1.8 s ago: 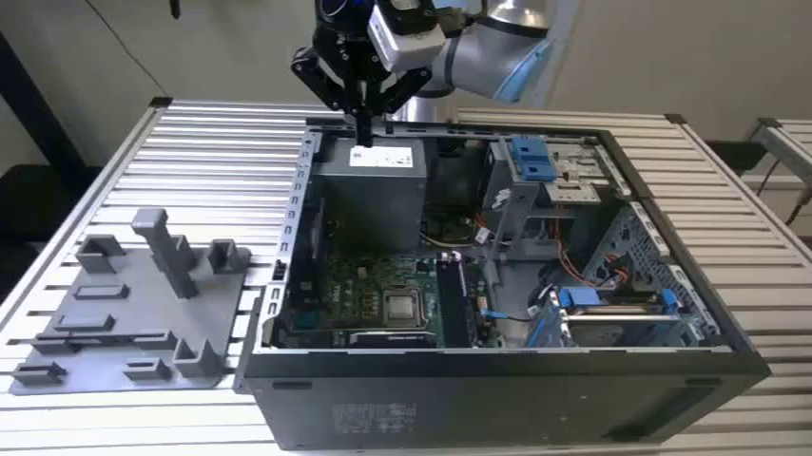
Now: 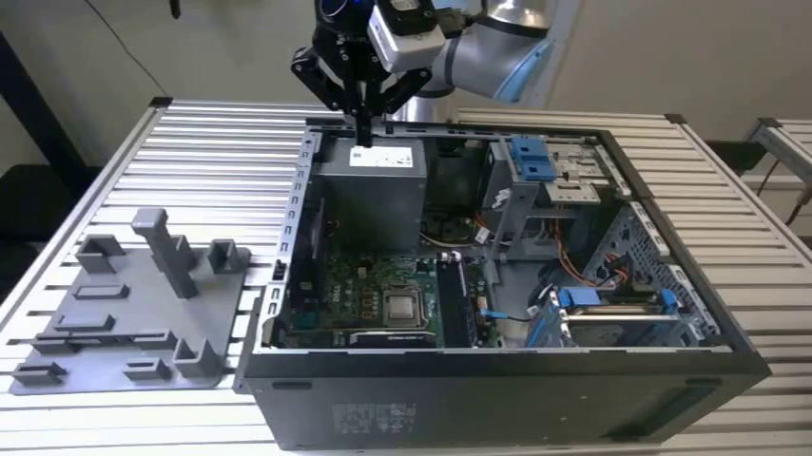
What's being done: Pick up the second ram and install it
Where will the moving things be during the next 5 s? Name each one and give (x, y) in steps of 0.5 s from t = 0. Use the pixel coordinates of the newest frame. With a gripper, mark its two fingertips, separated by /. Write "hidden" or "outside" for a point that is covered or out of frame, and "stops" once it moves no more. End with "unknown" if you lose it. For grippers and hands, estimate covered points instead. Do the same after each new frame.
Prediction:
gripper: (364, 141)/(363, 141) (363, 141)/(363, 141) (357, 141)/(357, 141) (349, 142)/(348, 142) (340, 142)/(339, 142) (328, 142)/(327, 142) (317, 142)/(317, 142) (306, 142)/(305, 142) (297, 142)/(296, 142) (287, 141)/(287, 141) (275, 141)/(274, 141)

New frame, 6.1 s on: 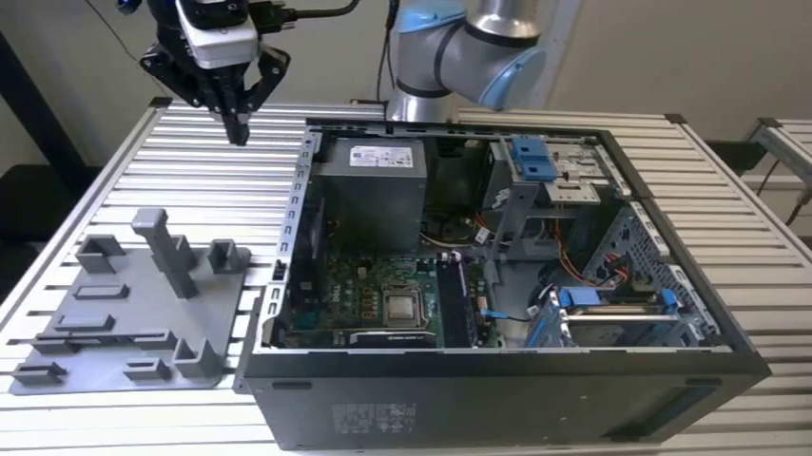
gripper: (240, 141)/(239, 141) (223, 141)/(222, 141) (206, 141)/(205, 141) (191, 141)/(190, 141) (176, 142)/(176, 142) (163, 142)/(163, 142) (151, 142)/(151, 142) (137, 142)/(137, 142) (121, 141)/(121, 141) (107, 140)/(106, 140) (96, 140)/(95, 140)

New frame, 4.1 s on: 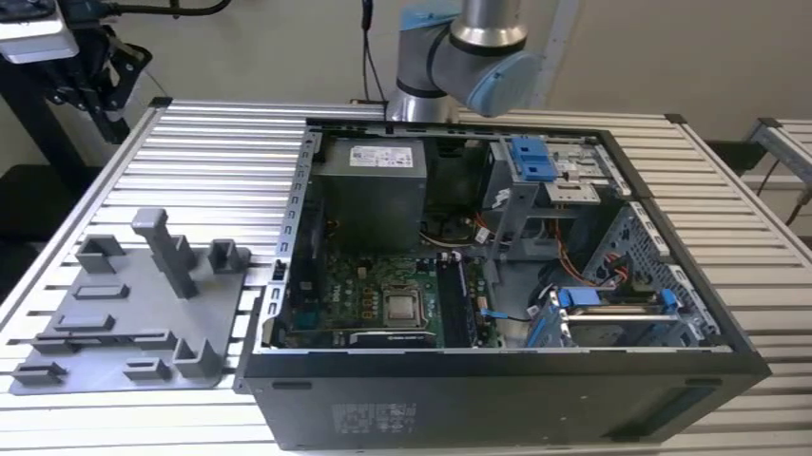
gripper: (118, 141)/(118, 141) (104, 140)/(103, 140) (95, 140)/(95, 140) (95, 140)/(94, 140) (86, 142)/(86, 142) (74, 149)/(74, 149) (67, 160)/(66, 160) (58, 173)/(57, 173) (49, 186)/(48, 186) (42, 198)/(41, 198) (37, 206)/(36, 206)

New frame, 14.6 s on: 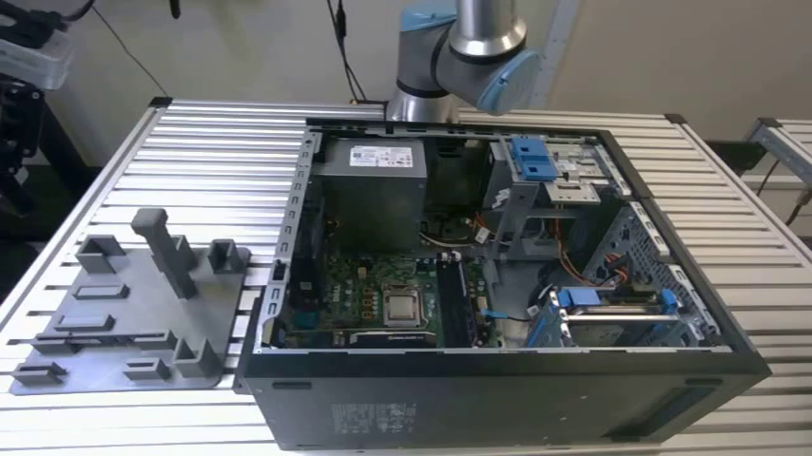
gripper: (24, 215)/(23, 216) (24, 217)/(24, 217) (25, 219)/(24, 220) (26, 221)/(26, 222) (28, 223)/(28, 223) (28, 223)/(28, 223) (33, 218)/(24, 229) (36, 212)/(20, 234) (36, 212)/(20, 234) (39, 215)/(23, 237) (42, 219)/(26, 241)

